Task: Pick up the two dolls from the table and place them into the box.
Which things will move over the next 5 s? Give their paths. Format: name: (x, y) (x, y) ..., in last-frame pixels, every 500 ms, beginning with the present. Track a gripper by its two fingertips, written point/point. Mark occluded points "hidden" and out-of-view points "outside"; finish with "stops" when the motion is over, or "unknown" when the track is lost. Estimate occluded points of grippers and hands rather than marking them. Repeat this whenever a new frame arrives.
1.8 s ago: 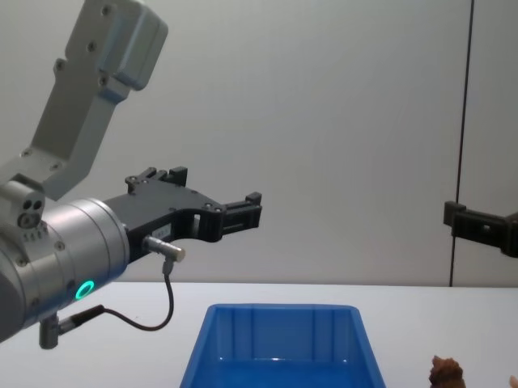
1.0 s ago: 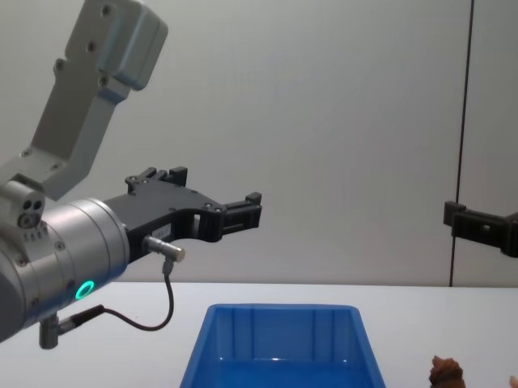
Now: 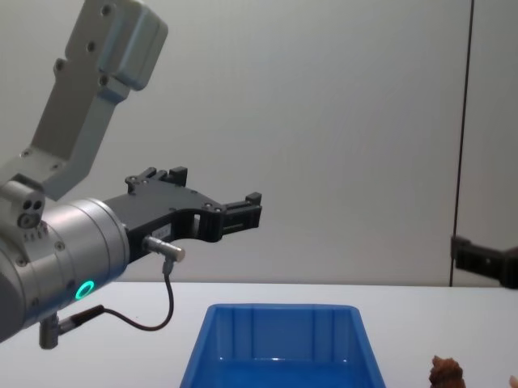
pink toy pig: (515, 383) (515, 383) (515, 383) (515, 383) (513, 384) (512, 366) (480, 320) (404, 290) (290, 341) (217, 383) (217, 383)
right gripper: (457, 247)/(516, 231) (478, 306)/(516, 289) (501, 364)/(516, 353) outside outside (508, 384)/(516, 377) (465, 341)/(495, 333) (390, 310)/(424, 302) (305, 316)/(353, 302) (262, 323)/(326, 305) (296, 321)/(369, 304)

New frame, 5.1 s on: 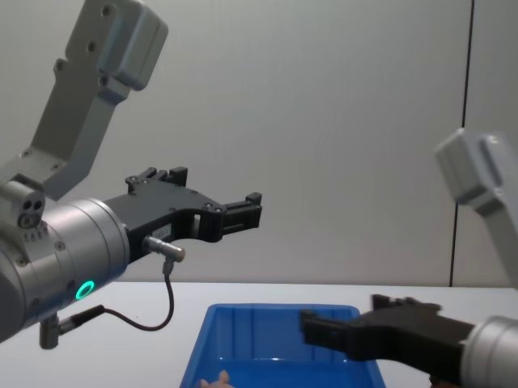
brown toy lion: (447, 376) (447, 376) (447, 376) (447, 376) (446, 375) (437, 365) (413, 310) (363, 267) (272, 375) (262, 385) (261, 385)
right gripper: (306, 321)/(379, 305) (372, 340)/(450, 323) (418, 365)/(501, 349) (426, 386)/(507, 382) outside outside (396, 310)/(431, 302) (358, 293)/(392, 286) (299, 311)/(352, 295) (315, 311)/(386, 292) (369, 306)/(446, 289)

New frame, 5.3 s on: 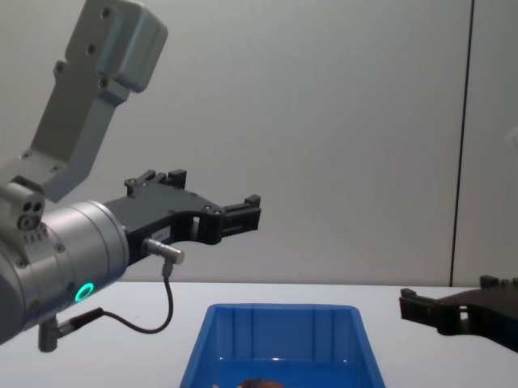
round blue toy: hidden hidden hidden hidden hidden hidden hidden (127, 368) (166, 318) (236, 341) (293, 378)
left gripper: (180, 179)/(253, 209) (147, 218)/(222, 242) (118, 266)/(193, 285) (92, 318)/(166, 334) (71, 365)/(144, 376) (71, 386)/(138, 386) outside (115, 363)/(144, 364) (152, 301)/(180, 305) (208, 255)/(244, 262) (258, 227)/(313, 239)
right gripper: (406, 302)/(487, 286) (418, 301)/(500, 286) (424, 300)/(506, 286) stops

